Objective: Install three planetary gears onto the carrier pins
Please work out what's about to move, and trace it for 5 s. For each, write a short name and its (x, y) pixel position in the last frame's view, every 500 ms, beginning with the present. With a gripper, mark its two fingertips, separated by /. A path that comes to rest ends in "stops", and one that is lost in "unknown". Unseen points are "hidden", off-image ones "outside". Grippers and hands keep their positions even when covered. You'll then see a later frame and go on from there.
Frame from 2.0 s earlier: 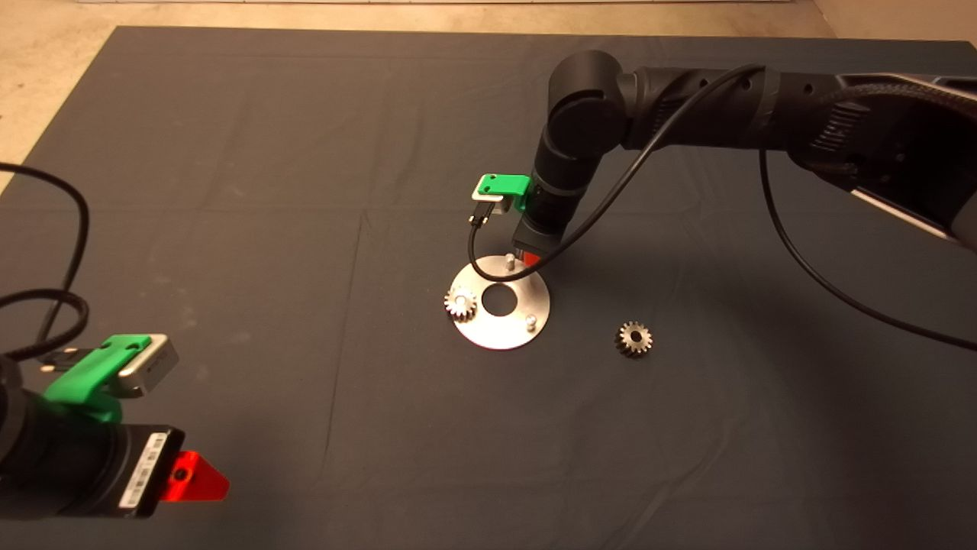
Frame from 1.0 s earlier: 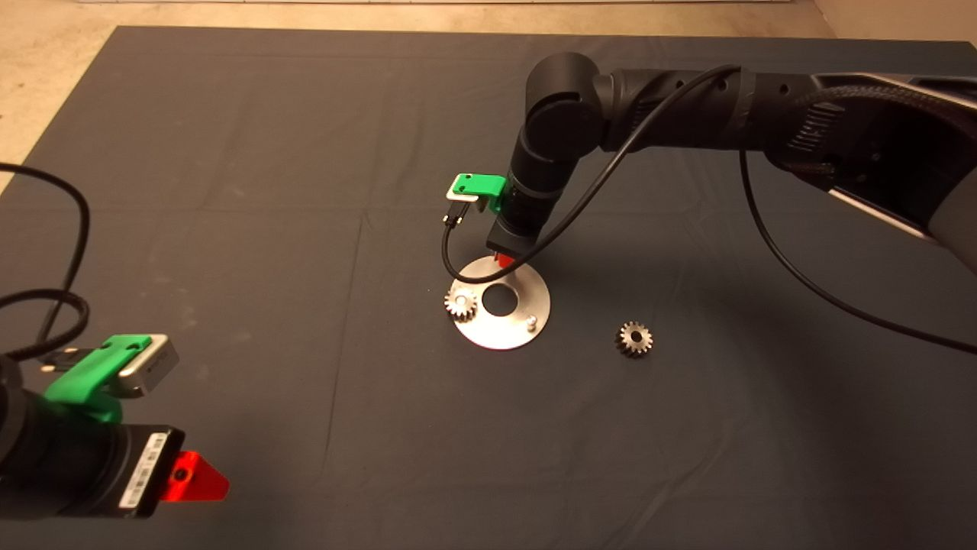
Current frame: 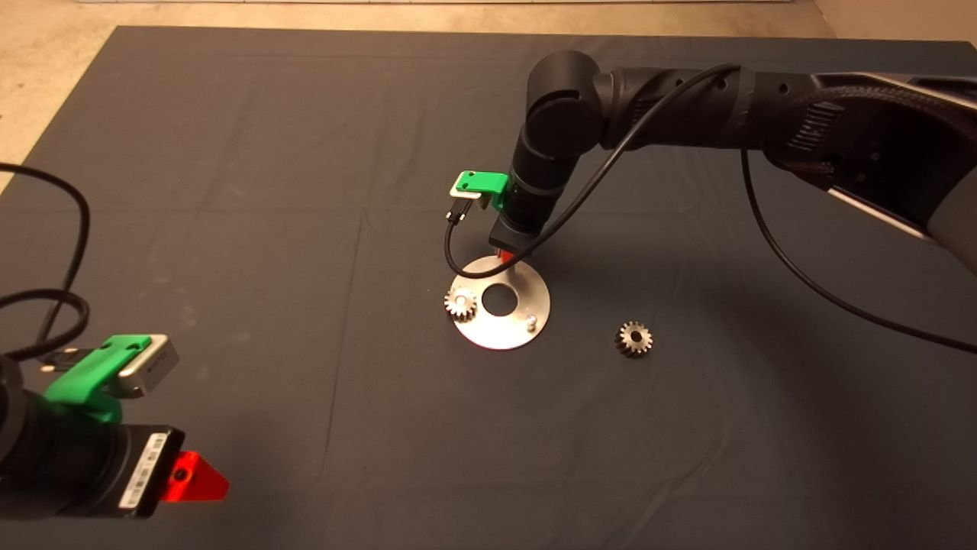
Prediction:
right gripper: (504, 264)/(507, 237) (505, 263)/(508, 236) (505, 265)/(508, 237) (503, 267)/(506, 239) (502, 270)/(507, 244) (502, 270)/(507, 244) (504, 271)/(508, 245) (507, 272)/(510, 247) (507, 272)/(511, 247) (513, 273)/(517, 245) (523, 274)/(526, 240)

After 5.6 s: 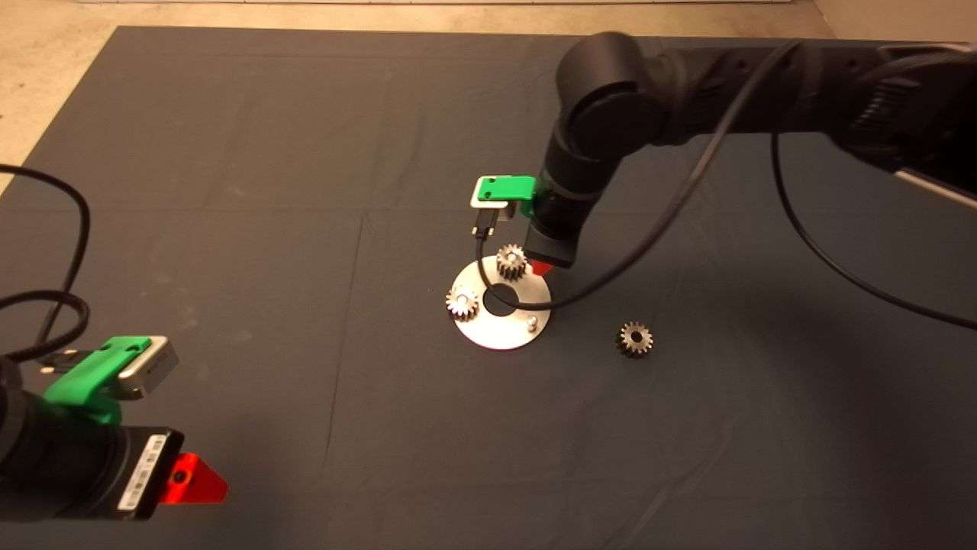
right gripper: (536, 275)/(537, 234) (617, 289)/(616, 247) (639, 312)/(636, 266) (638, 334)/(635, 282) (639, 361)/(634, 299) (640, 372)/(635, 308) (641, 379)/(636, 314) (639, 380)/(635, 316) (638, 370)/(635, 315) stops

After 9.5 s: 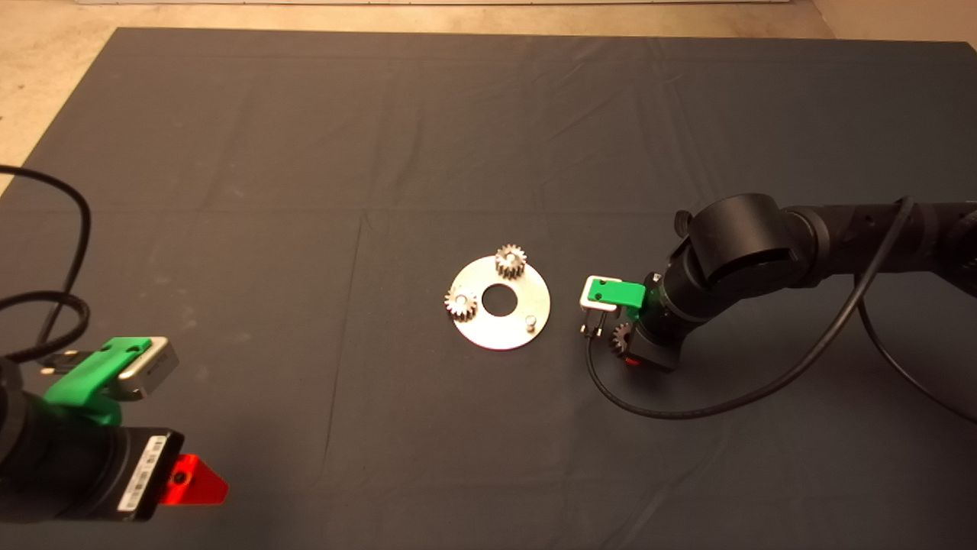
small silver gear: (629, 338) (618, 326) (606, 314) (594, 303) (573, 305) (553, 305) (544, 304) (544, 309) (544, 316) stops
right gripper: (627, 362)/(627, 324) (617, 349)/(617, 312) (607, 336)/(607, 300) (595, 324)/(595, 289) (572, 327)/(575, 292) (551, 326)/(556, 291) (543, 325)/(547, 290) (542, 330)/(547, 295) (541, 338)/(547, 303) (540, 342)/(546, 307) (539, 345)/(545, 310)

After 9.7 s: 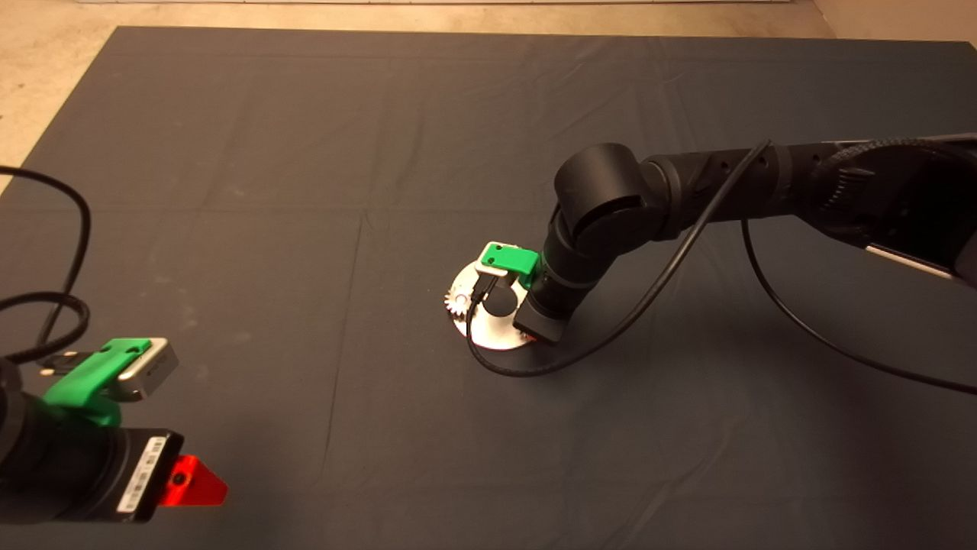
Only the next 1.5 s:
right gripper: (528, 341)/(534, 309) (555, 348)/(561, 310) (582, 356)/(588, 311) (600, 361)/(606, 312)

